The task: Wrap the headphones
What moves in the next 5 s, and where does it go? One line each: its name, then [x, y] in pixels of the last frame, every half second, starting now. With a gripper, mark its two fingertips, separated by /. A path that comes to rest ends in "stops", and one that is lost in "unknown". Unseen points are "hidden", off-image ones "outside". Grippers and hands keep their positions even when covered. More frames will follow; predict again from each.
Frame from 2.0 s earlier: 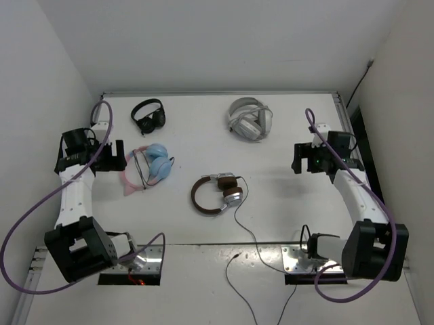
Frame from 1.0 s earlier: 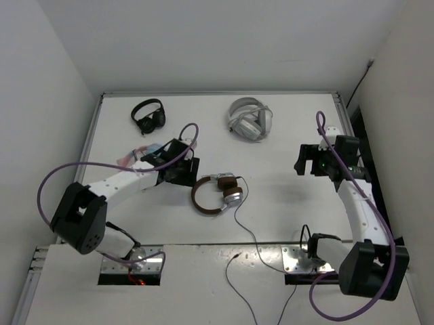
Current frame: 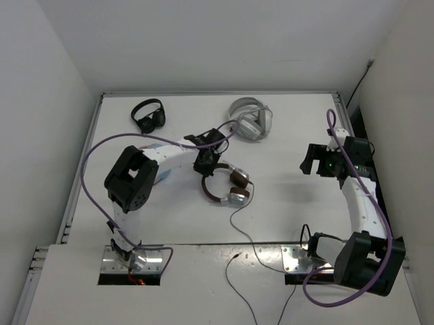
brown and silver wired headphones: [227, 185] [224, 181] [224, 178] [215, 162] [214, 134] [207, 128] [203, 124] [198, 120] [196, 119] [196, 119] [198, 126]
robot's left gripper: [206, 176]/[206, 176] [199, 169]/[204, 172] [204, 171]/[204, 171] [195, 165]/[195, 165] [189, 133]/[190, 133] [185, 133]/[185, 133] [182, 132]/[182, 132] [176, 128]/[177, 127] [174, 128]/[174, 128] [175, 130]/[175, 130] [175, 139]/[175, 139]
robot's right gripper: [301, 166]/[324, 168] [299, 167]/[322, 168] [297, 167]/[319, 168] [284, 178]/[299, 168] [265, 194]/[273, 183] [250, 196]/[256, 186] [251, 198]/[255, 190] [256, 210]/[261, 202] [252, 204]/[257, 197] [249, 199]/[250, 198] [240, 183]/[240, 183]

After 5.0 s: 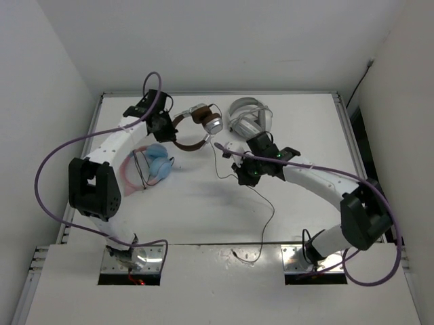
brown and silver wired headphones: [198, 127] [211, 137] [206, 141] [204, 152] [203, 164] [209, 180] [209, 185] [211, 179] [212, 175] [212, 146] [207, 147]
robot's left gripper: [176, 139]/[176, 139] [189, 145]/[189, 145] [181, 147]/[181, 147] [175, 154]/[175, 154] [179, 160]/[179, 160] [191, 167]/[191, 167] [196, 167]/[196, 167] [196, 159]/[196, 159] [196, 158]/[196, 158] [188, 139]/[188, 139] [182, 142]/[182, 142]
robot's right gripper: [239, 183]/[239, 182] [221, 165]/[221, 165] [235, 149]/[235, 148] [243, 132]/[244, 132] [245, 123]/[246, 122] [245, 122]/[245, 121] [237, 130]/[237, 130] [241, 138]/[241, 138] [238, 133]/[239, 133] [234, 148]/[237, 148] [253, 149]/[258, 147]

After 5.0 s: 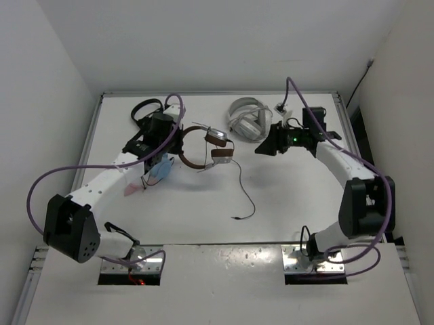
brown and silver wired headphones: [207, 147] [206, 149] [203, 146] [202, 145] [201, 145] [200, 144] [199, 145] [197, 143] [195, 137] [195, 137] [195, 141]
robot's left gripper: [182, 143]/[182, 143] [182, 144]/[182, 144] [179, 143]/[179, 143] [177, 142]/[177, 142] [177, 142]/[177, 142] [175, 142]/[175, 142] [175, 142]/[175, 142] [173, 142]/[173, 142] [172, 142]/[172, 141] [170, 143]/[170, 143] [172, 147]/[172, 147]
robot's right gripper: [255, 151]/[260, 148] [242, 204]/[241, 197] [250, 217]/[248, 210] [243, 221]/[242, 215] [239, 221]/[238, 215] [238, 221]/[237, 216] [235, 217]/[235, 216] [229, 211]/[229, 210] [200, 176]/[200, 175] [187, 158]/[187, 157] [189, 144]/[189, 142]

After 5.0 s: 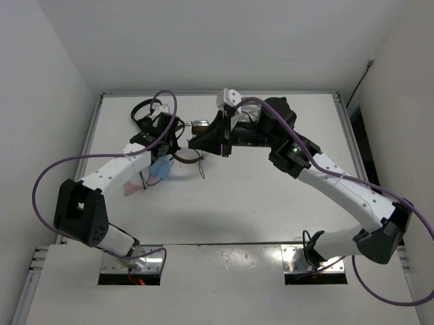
brown and silver wired headphones: [195, 142] [197, 149] [195, 165] [198, 170] [202, 173] [205, 177] [206, 161] [196, 129] [192, 114] [201, 122] [208, 132]
robot's left gripper: [172, 147]/[172, 147] [171, 153]/[171, 153] [169, 163]/[169, 163] [174, 163]/[174, 163] [180, 162]/[180, 162] [182, 167]/[182, 167] [183, 154]/[183, 154] [173, 133]/[173, 133] [169, 120]/[169, 120] [180, 128]/[180, 128] [187, 135]/[187, 135]
robot's right gripper: [189, 142]/[190, 141] [197, 126]/[197, 125] [202, 103]/[203, 101] [206, 88]/[206, 87] [218, 70]/[219, 69] [240, 65]/[241, 64] [248, 84]/[249, 84] [249, 108]/[250, 108] [229, 133]/[230, 133] [217, 137]/[217, 136] [208, 135]/[208, 134]

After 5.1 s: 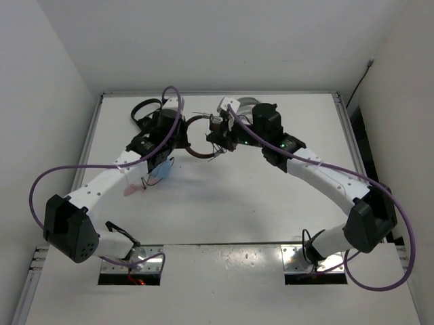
brown and silver wired headphones: [210, 135] [210, 139] [206, 135] [208, 140] [214, 150] [229, 157] [244, 163] [251, 170] [252, 173] [254, 177] [254, 177]
robot's left gripper: [186, 136]/[186, 136] [187, 140]/[187, 140] [183, 139]/[183, 139] [186, 143]/[187, 143] [190, 151]/[190, 151] [207, 161]/[207, 161] [225, 163]/[225, 163] [232, 172]/[232, 172] [232, 174]/[232, 174] [231, 176]/[231, 176] [228, 175]/[237, 176]
robot's right gripper: [207, 137]/[208, 136] [209, 145]/[210, 144] [216, 145]/[217, 144] [212, 144]/[213, 143] [212, 153]/[213, 152] [231, 158]/[232, 158] [248, 163]/[249, 162] [254, 175]/[256, 173] [256, 179]/[261, 174] [257, 175]/[265, 168] [260, 173]/[271, 165]

